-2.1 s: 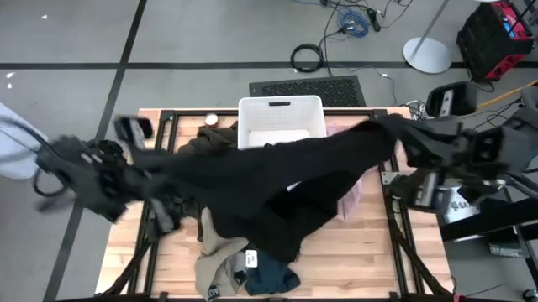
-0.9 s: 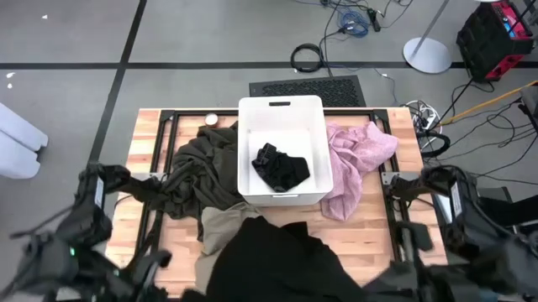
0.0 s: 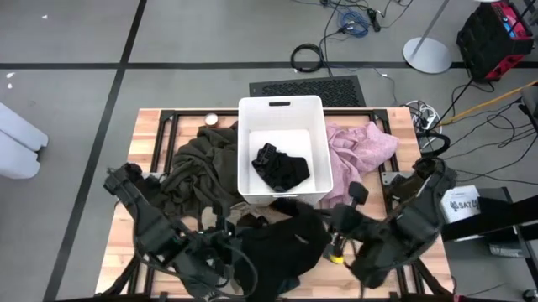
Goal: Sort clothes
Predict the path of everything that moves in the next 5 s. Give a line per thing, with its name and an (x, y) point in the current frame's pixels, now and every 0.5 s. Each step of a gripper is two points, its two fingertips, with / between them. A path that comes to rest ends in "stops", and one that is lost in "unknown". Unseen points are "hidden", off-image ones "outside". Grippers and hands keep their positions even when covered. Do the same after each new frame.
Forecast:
robot's left gripper: (252, 229)/(252, 229) (253, 250)/(253, 250) (254, 255)/(254, 255) (255, 255)/(254, 256) (256, 257)/(256, 257) (266, 267)/(266, 268) (275, 265)/(275, 266) (271, 257)/(271, 258) (272, 260)/(272, 261) (270, 257)/(269, 258) (274, 267)/(274, 268)
robot's right gripper: (315, 210)/(315, 210) (313, 248)/(313, 248) (311, 263)/(311, 256) (311, 265)/(308, 249) (312, 253)/(312, 251) (304, 258)/(305, 257) (287, 256)/(287, 254) (288, 260)/(291, 251) (282, 262)/(287, 250) (277, 266)/(283, 247) (272, 261)/(279, 243)

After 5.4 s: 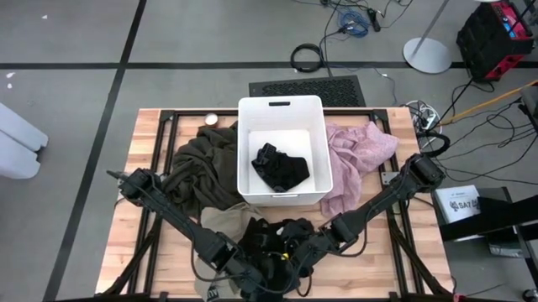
black garment: (275, 252) (275, 252) (277, 253) (283, 234) (285, 185) (284, 139) (274, 145) (276, 147) (278, 150) stops
robot's left gripper: (275, 271)/(275, 272) (275, 268)/(271, 279) (260, 245)/(258, 259) (242, 227)/(242, 241) (252, 231)/(254, 245) (254, 233)/(256, 246) (254, 233)/(255, 247) (277, 193)/(278, 205) (284, 172)/(284, 184) (253, 144)/(256, 158) (227, 154)/(230, 168)
robot's right gripper: (276, 259)/(281, 245) (279, 257)/(283, 248) (282, 256)/(282, 255) (295, 231)/(295, 230) (314, 149)/(314, 148) (294, 124)/(294, 123) (274, 134)/(275, 133) (284, 139)/(285, 138) (281, 142)/(282, 141) (274, 141)/(280, 133) (285, 120)/(292, 110)

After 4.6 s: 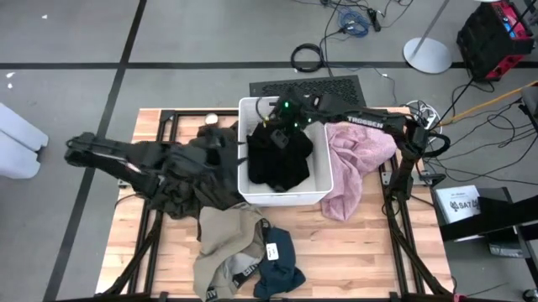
navy blue underwear: (278, 266) (278, 266) (278, 266) (278, 266) (277, 265) (278, 262) (280, 260) (280, 258) (277, 255) (254, 235) (231, 216)
beige boxer briefs: (229, 249) (229, 249) (229, 249) (229, 249) (228, 249) (220, 247) (215, 247) stops
robot's left gripper: (245, 143)/(248, 157) (227, 161)/(229, 174) (231, 205)/(228, 218) (240, 229)/(237, 242) (240, 230)/(239, 242) (214, 222)/(214, 233) (225, 232)/(223, 247) (250, 242)/(247, 258) (268, 235)/(267, 248) (262, 239)/(261, 240) (229, 208)/(229, 208)
robot's right gripper: (271, 135)/(278, 126) (293, 128)/(300, 118) (302, 204)/(306, 189) (291, 252)/(292, 237) (282, 278)/(281, 262) (284, 269)/(284, 261) (284, 263)/(284, 262) (270, 245)/(270, 245) (269, 242)/(269, 242) (276, 248)/(276, 246) (281, 253)/(279, 239)

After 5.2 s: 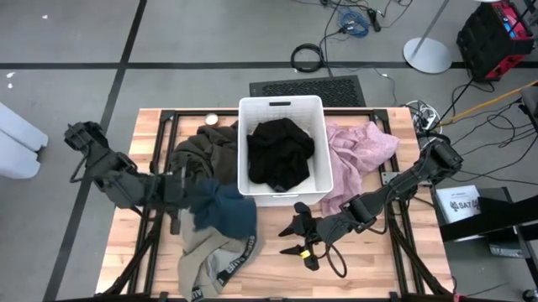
navy blue underwear: (222, 208) (225, 229) (228, 245) (228, 251) (226, 252) (233, 248) (245, 249) (248, 250) (249, 250) (251, 248) (257, 256)
robot's left gripper: (218, 197)/(218, 197) (218, 254)/(218, 254) (219, 283)/(219, 283) (215, 292)/(215, 293) (215, 292)/(215, 292) (223, 280)/(223, 281) (238, 270)/(234, 284) (253, 260)/(248, 275) (255, 252)/(252, 265) (247, 253)/(246, 255) (243, 251)/(243, 252)
robot's right gripper: (281, 252)/(279, 237) (279, 257)/(279, 242) (254, 239)/(256, 225) (245, 236)/(246, 223) (235, 246)/(236, 234) (256, 240)/(256, 240) (283, 258)/(283, 258) (285, 258)/(285, 257) (285, 257)/(285, 257) (288, 257)/(288, 257) (297, 247)/(297, 247)

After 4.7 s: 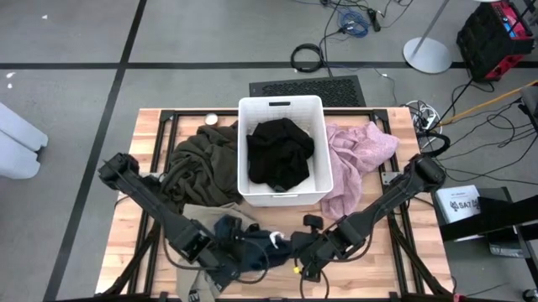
navy blue underwear: (253, 247) (260, 262) (267, 276) (274, 290) (271, 272) (267, 266) (271, 267) (278, 270) (283, 269) (283, 254) (283, 240)
robot's left gripper: (246, 250)/(245, 251) (235, 251)/(235, 251) (225, 285)/(225, 286) (245, 289)/(245, 289) (265, 263)/(265, 263) (273, 257)/(273, 257) (277, 256)/(277, 256) (278, 257)/(278, 257) (278, 258)/(278, 258) (278, 252)/(278, 252) (285, 229)/(285, 229)
robot's right gripper: (297, 252)/(297, 252) (301, 247)/(301, 246) (316, 299)/(316, 299) (305, 288)/(305, 288) (288, 265)/(288, 264) (275, 256)/(274, 255) (272, 259)/(272, 258) (273, 262)/(270, 254) (273, 262)/(270, 254) (301, 250)/(300, 242) (307, 273)/(307, 265)

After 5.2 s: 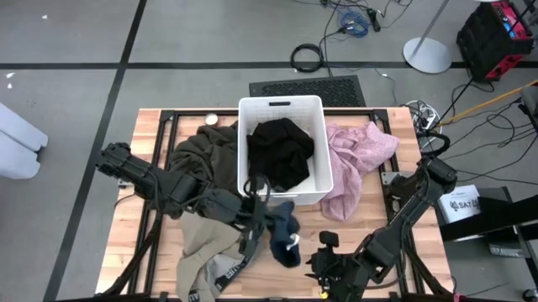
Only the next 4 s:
navy blue underwear: (283, 234) (279, 242) (272, 234) (274, 248) (296, 244) (307, 228) (303, 240) (300, 246) (299, 246)
robot's left gripper: (283, 223)/(283, 223) (280, 224)/(280, 224) (279, 224)/(279, 224) (274, 227)/(274, 227) (297, 224)/(297, 224) (291, 232)/(291, 232) (273, 255)/(273, 255) (280, 251)/(280, 251) (289, 252)/(289, 252)
robot's right gripper: (307, 274)/(307, 264) (293, 270)/(295, 251) (278, 254)/(279, 247) (291, 265)/(291, 265) (318, 228)/(318, 228) (330, 243)/(330, 243) (329, 280)/(329, 280) (308, 253)/(308, 253) (294, 256)/(294, 254)

